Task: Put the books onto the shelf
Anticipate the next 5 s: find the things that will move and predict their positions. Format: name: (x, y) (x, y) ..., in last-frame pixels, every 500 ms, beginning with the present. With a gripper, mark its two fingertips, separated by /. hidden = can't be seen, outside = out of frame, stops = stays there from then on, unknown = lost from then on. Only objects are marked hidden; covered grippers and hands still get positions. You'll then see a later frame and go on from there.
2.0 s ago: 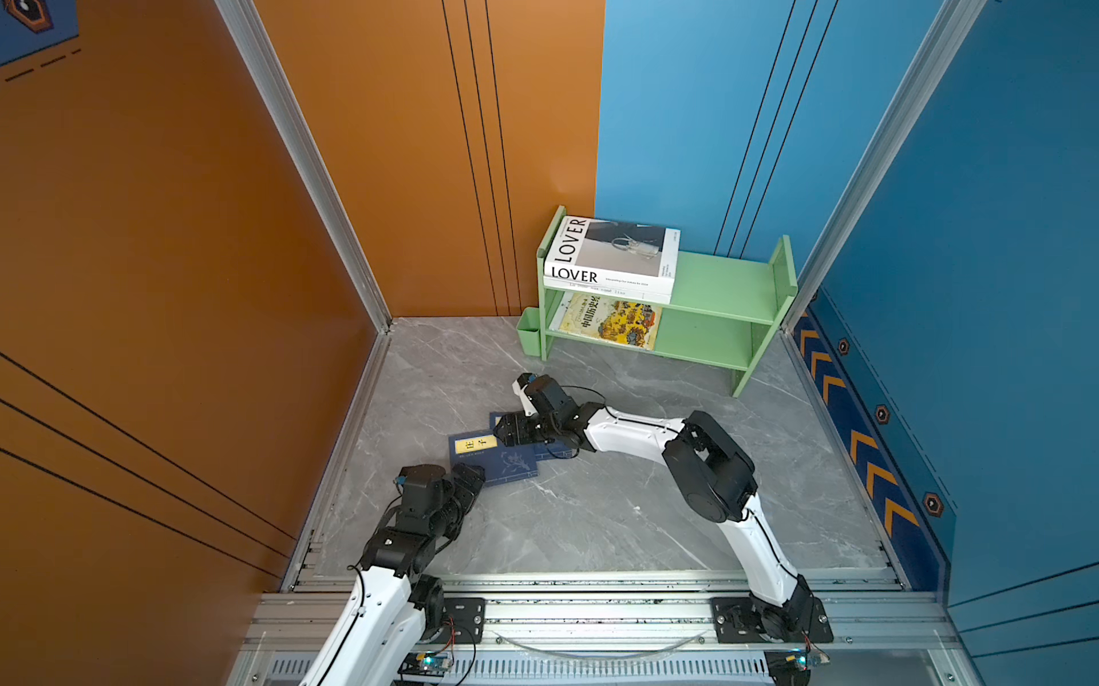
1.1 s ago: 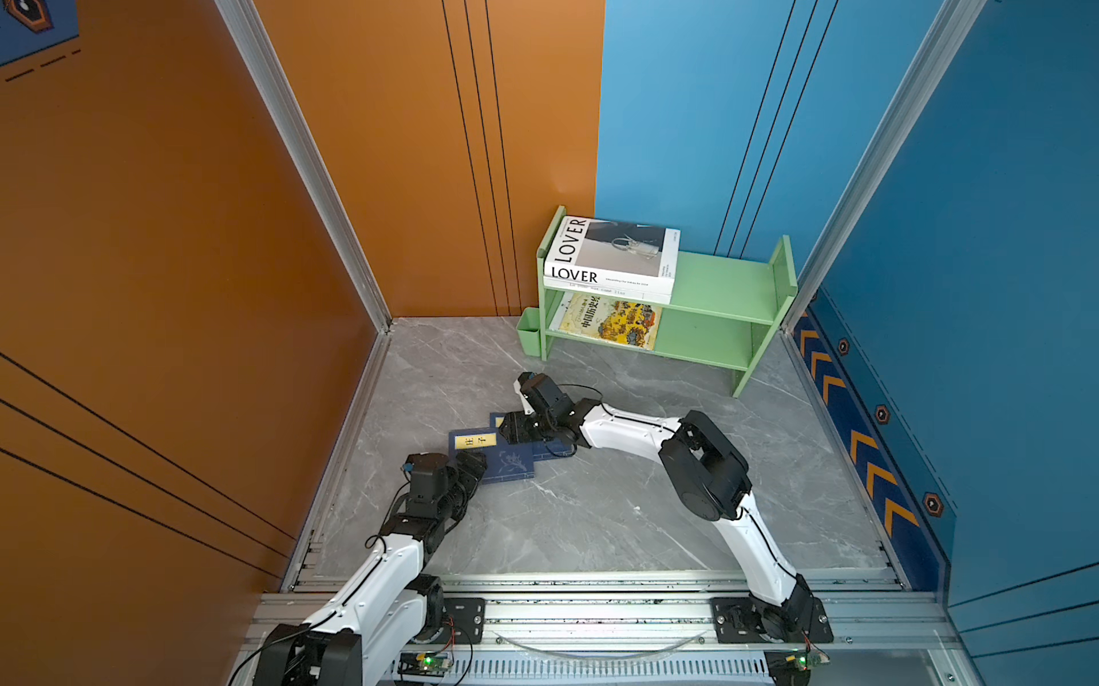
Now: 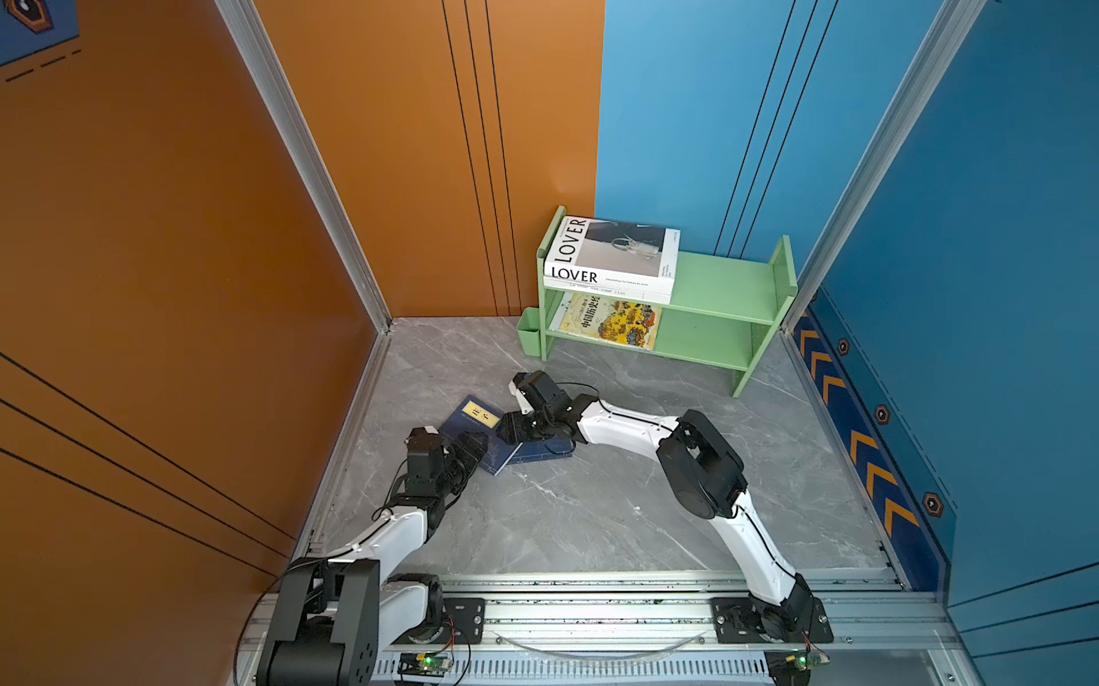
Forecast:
dark blue book with yellow label: (481, 434) (482, 429) (484, 424) (486, 418) (486, 408) (484, 400) (495, 393) (531, 374) (568, 355) (586, 350) (593, 352)
robot's left gripper: (471, 461)/(486, 436) (475, 460)/(488, 438) (483, 445)/(490, 430) (493, 432)/(495, 425) (496, 425)/(496, 422) (482, 401)/(485, 399) (481, 414)/(482, 412) (530, 406)/(532, 404) (565, 370)/(566, 368) (585, 367)/(586, 365) (583, 367)/(587, 360)
robot's right gripper: (498, 435)/(518, 432) (497, 432)/(516, 429) (494, 428)/(512, 425) (497, 424)/(516, 422) (521, 421)/(545, 420) (529, 422)/(552, 424) (541, 421)/(567, 427) (580, 383)/(598, 404) (588, 380)/(597, 402) (589, 370)/(589, 381) (594, 369)/(594, 373)

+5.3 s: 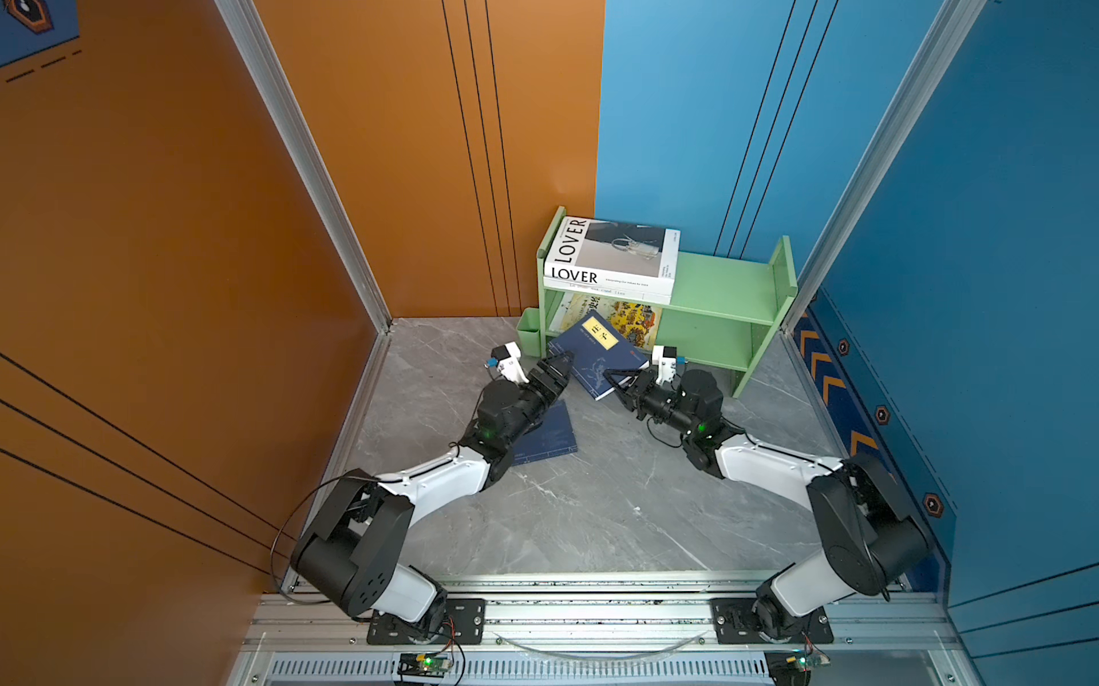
dark blue book with yellow label: (598, 353) (617, 364) (625, 369) (624, 369) (616, 367) (610, 356) (603, 346) (608, 340) (616, 335) stops
robot's left gripper: (563, 367)/(572, 353) (542, 379)/(557, 363) (581, 389)/(589, 371) (587, 372)/(589, 363) (583, 362)/(583, 361) (575, 352)/(575, 351) (569, 348)/(569, 346) (567, 345)/(568, 336) (560, 353)/(564, 337) (584, 344)/(590, 328) (595, 354)/(602, 338)
robot's right gripper: (604, 373)/(605, 376) (640, 382)/(642, 384) (638, 386)/(639, 389) (637, 386)/(638, 389) (632, 390)/(633, 394) (619, 380)/(621, 390) (619, 379)/(619, 383) (626, 359)/(626, 361) (632, 359)/(633, 361) (634, 354)/(634, 356) (638, 351)/(638, 353)

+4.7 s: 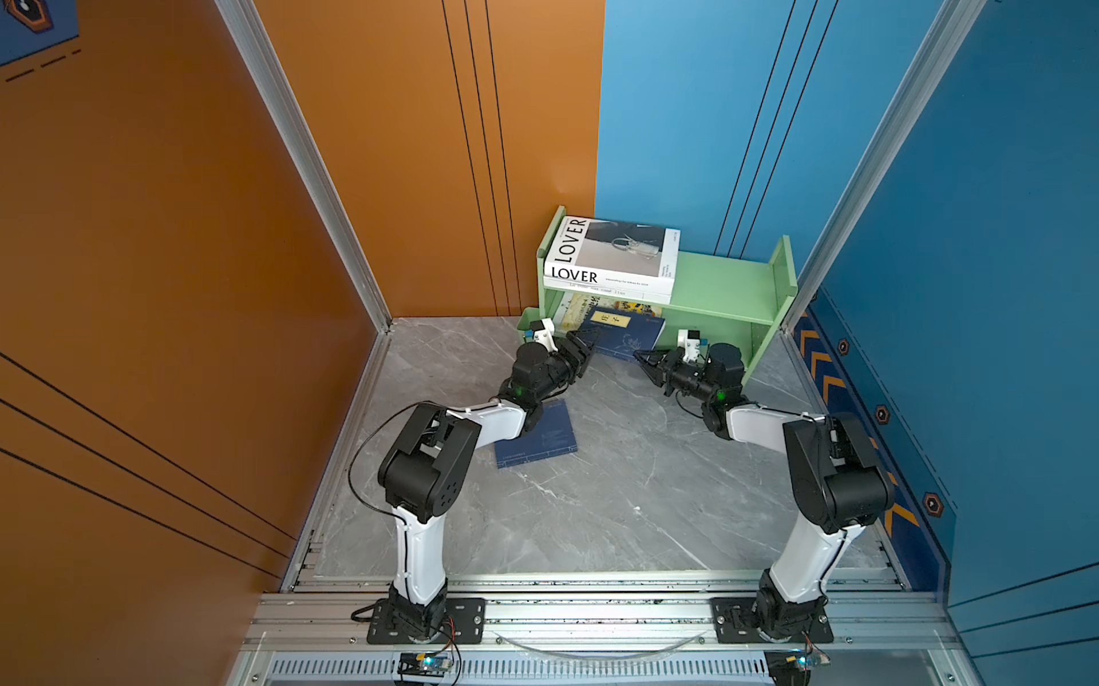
robot's left gripper: (595, 346)/(601, 331) (599, 363)/(608, 345) (613, 351)/(619, 340) (617, 334)/(618, 331) stops
robot's right gripper: (635, 353)/(635, 356) (637, 351)/(637, 354) (637, 351)/(637, 354) (639, 340)/(639, 350) (662, 331)/(663, 348) (663, 334)/(665, 349) (660, 331)/(662, 345) (653, 319)/(653, 332) (650, 318)/(649, 332) stops

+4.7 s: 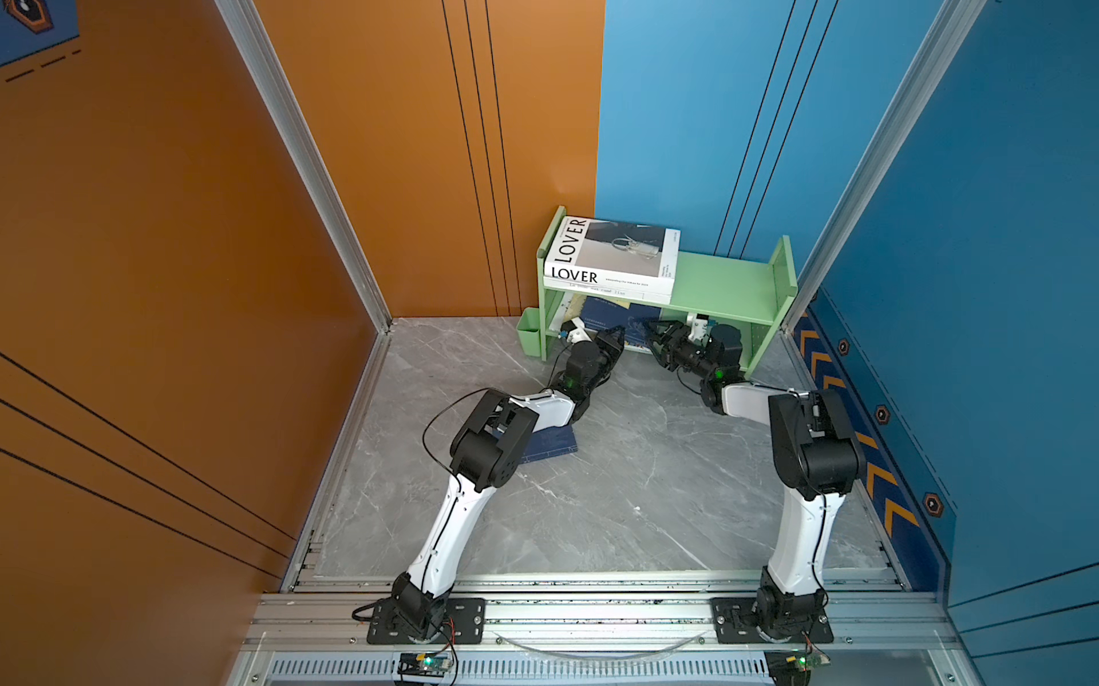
robot's left gripper: (623, 329)/(624, 327) (621, 332)/(624, 327) (617, 334)/(623, 319) (617, 334)/(624, 315) (609, 335)/(616, 315) (603, 335)/(610, 314) (601, 337)/(609, 316) (597, 341)/(607, 320) (595, 341)/(604, 321) (592, 335)/(600, 314) (570, 349)/(581, 330)

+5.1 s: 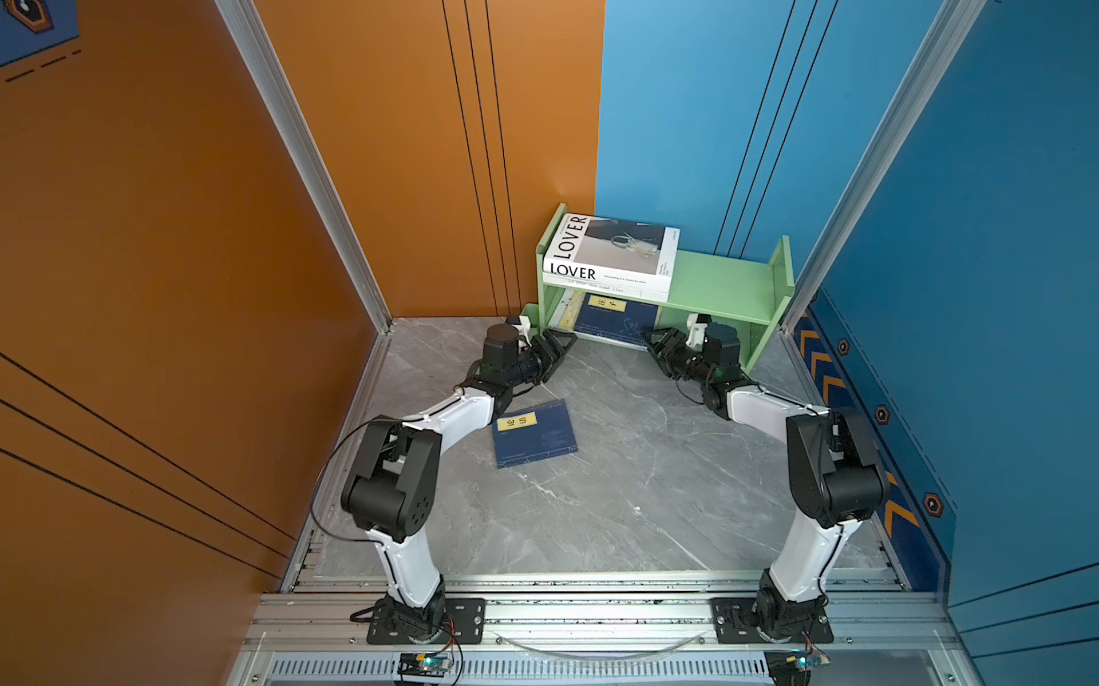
dark blue book with yellow label: (534, 434) (534, 434) (533, 433) (530, 430) (531, 422) (531, 422) (532, 422) (532, 422) (534, 417) (543, 414) (554, 413)
robot's left gripper: (563, 355)/(575, 336) (506, 405)/(532, 390) (486, 460)/(515, 444) (490, 462)/(516, 446) (497, 450)/(518, 435) (505, 447)/(523, 431) (500, 402)/(524, 389) (506, 406)/(529, 394) (512, 401)/(534, 388) (532, 400)/(549, 386) (533, 403)/(548, 388)
robot's right gripper: (642, 333)/(649, 347) (615, 372)/(637, 382) (575, 439)/(607, 445) (554, 441)/(581, 448) (555, 425)/(569, 438) (539, 404)/(549, 416) (550, 417)/(569, 434) (545, 424)/(566, 444) (535, 417)/(551, 437) (529, 409)/(542, 428) (546, 418)/(551, 423)

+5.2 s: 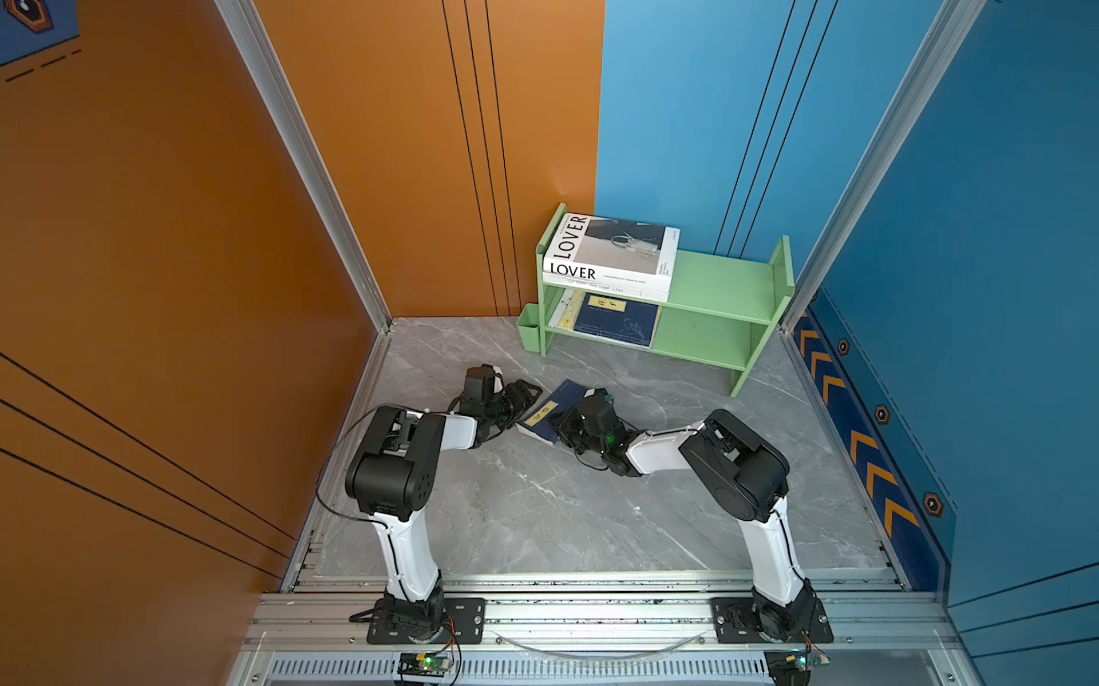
dark blue book with yellow label: (558, 413) (565, 393) (568, 382) (568, 377) (568, 373) (568, 376) (569, 383) (574, 380) (592, 352) (601, 342) (608, 339)
robot's left gripper: (525, 406)/(540, 390) (518, 414)/(533, 394) (534, 409)/(543, 384) (555, 395)/(558, 379) (558, 373)/(558, 370) (549, 376)/(548, 374) (548, 383)/(548, 381) (548, 379)/(548, 368) (524, 373)/(524, 357) (554, 379)/(557, 362) (569, 368)/(572, 359)
robot's right gripper: (549, 417)/(553, 421) (557, 398)/(559, 401) (558, 389)/(560, 391) (556, 380)/(558, 383) (558, 375)/(562, 381) (587, 359)/(594, 374) (600, 382)/(604, 390) (608, 385)/(609, 387) (628, 357)/(628, 360) stops

